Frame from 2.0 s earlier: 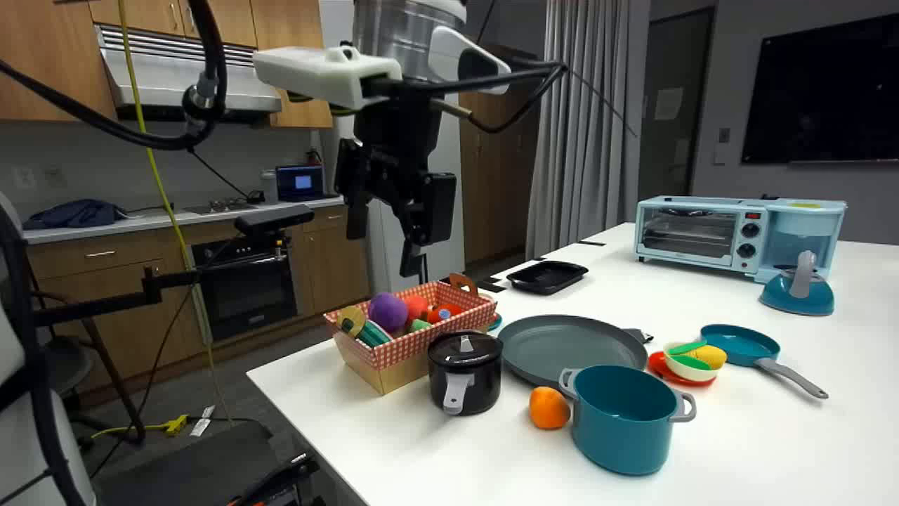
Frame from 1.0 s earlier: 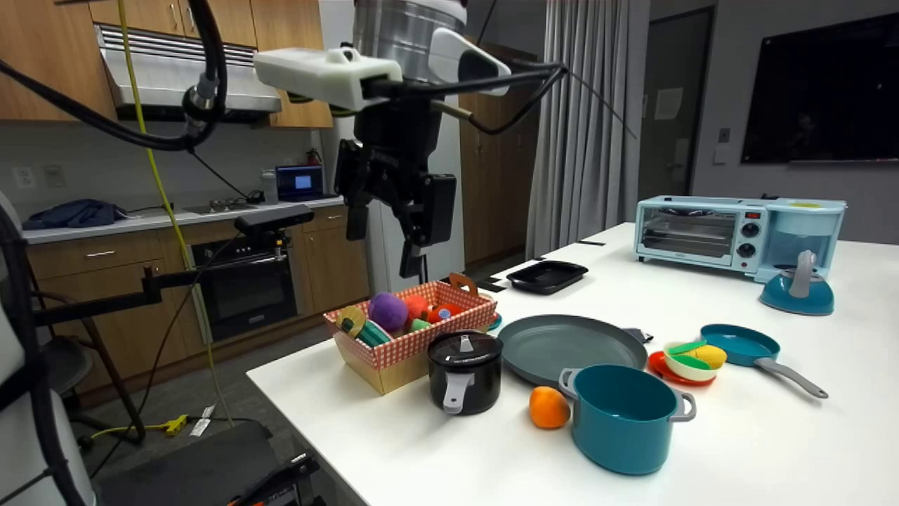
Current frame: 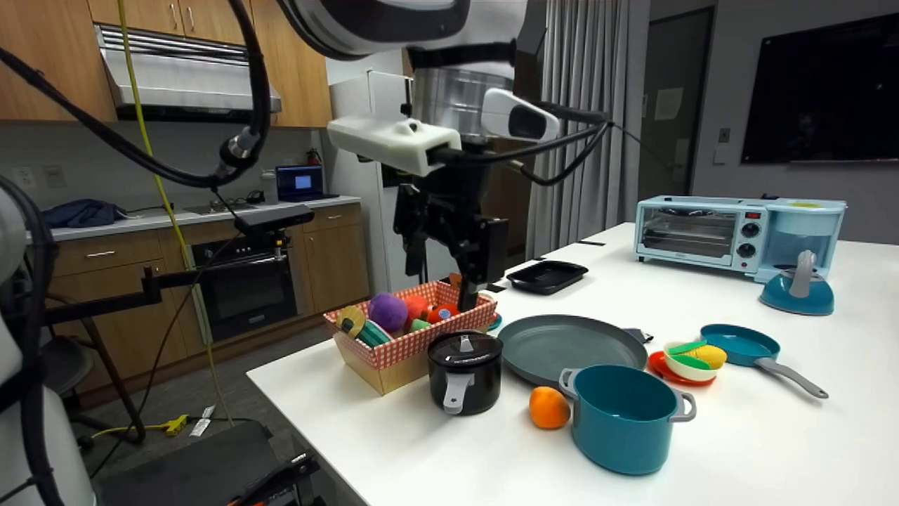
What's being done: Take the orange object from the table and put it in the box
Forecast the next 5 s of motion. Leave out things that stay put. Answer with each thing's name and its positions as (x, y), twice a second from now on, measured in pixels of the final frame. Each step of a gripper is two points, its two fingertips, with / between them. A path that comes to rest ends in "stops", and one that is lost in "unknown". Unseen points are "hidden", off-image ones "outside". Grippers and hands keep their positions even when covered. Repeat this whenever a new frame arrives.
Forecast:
gripper: (464, 308)/(416, 277) (526, 337)/(481, 303) (549, 362)/(514, 326) (557, 370)/(535, 332) (553, 379)/(538, 340) (552, 383)/(538, 344) (549, 400)/(536, 360) (553, 414)/(540, 372) (558, 426)/(545, 382) (566, 434)/(552, 391) (567, 434)/(558, 406)

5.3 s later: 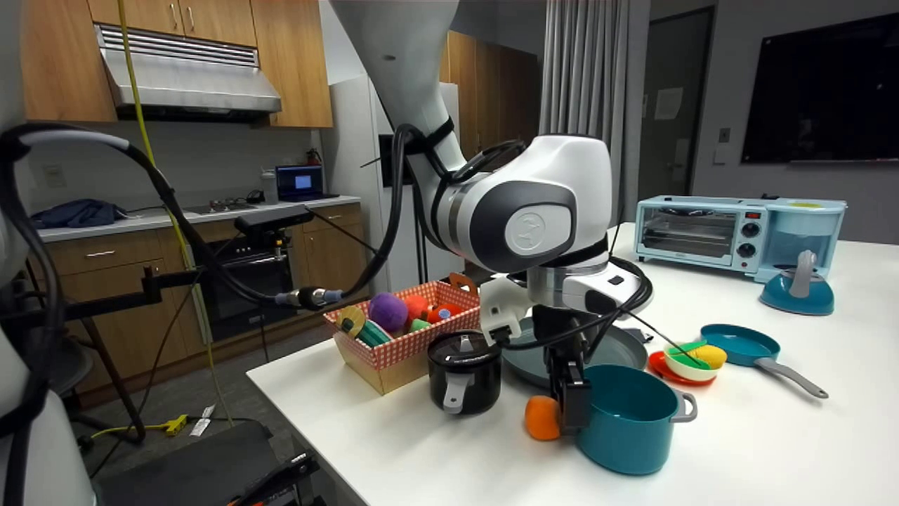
orange toy fruit: (545, 417) (544, 424) (543, 431) (540, 422) (535, 381) (530, 340) (490, 330) (460, 324) (454, 318) (445, 306) (440, 298)
gripper: (568, 436)/(557, 405) (575, 444)/(557, 399) (550, 457)/(532, 413) (536, 456)/(528, 436) (533, 447)/(529, 438) (529, 363)/(523, 358) (487, 330)/(480, 327) (457, 344)/(450, 342) (455, 331)/(448, 329) (445, 320)/(438, 319) (446, 308)/(438, 307)

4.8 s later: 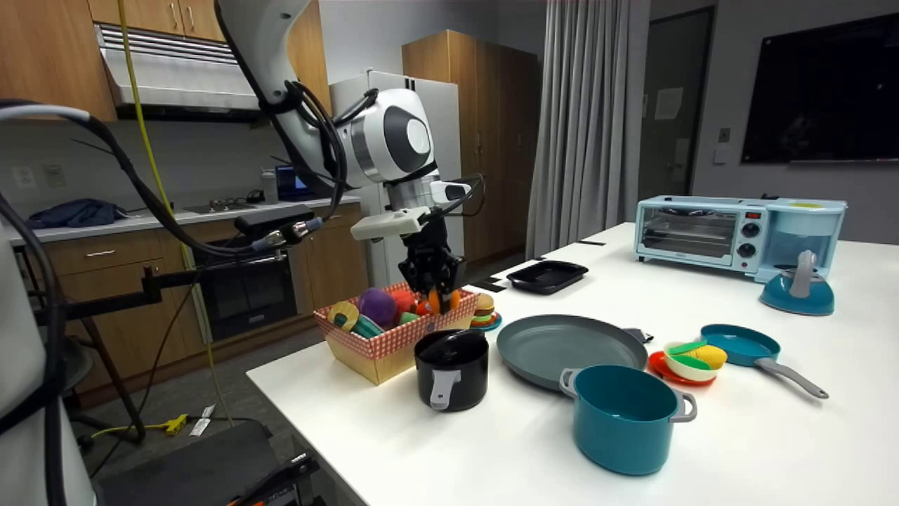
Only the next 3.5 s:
orange toy fruit: (442, 299) (436, 297) (423, 301) (409, 306) (411, 307) (416, 308) stops
gripper: (446, 312)/(438, 312) (440, 308)/(432, 308) (426, 313)/(418, 314) (417, 323)/(405, 323) (424, 318)/(391, 319) (431, 301)/(393, 303) (464, 261)/(427, 263) (526, 235)/(487, 236)

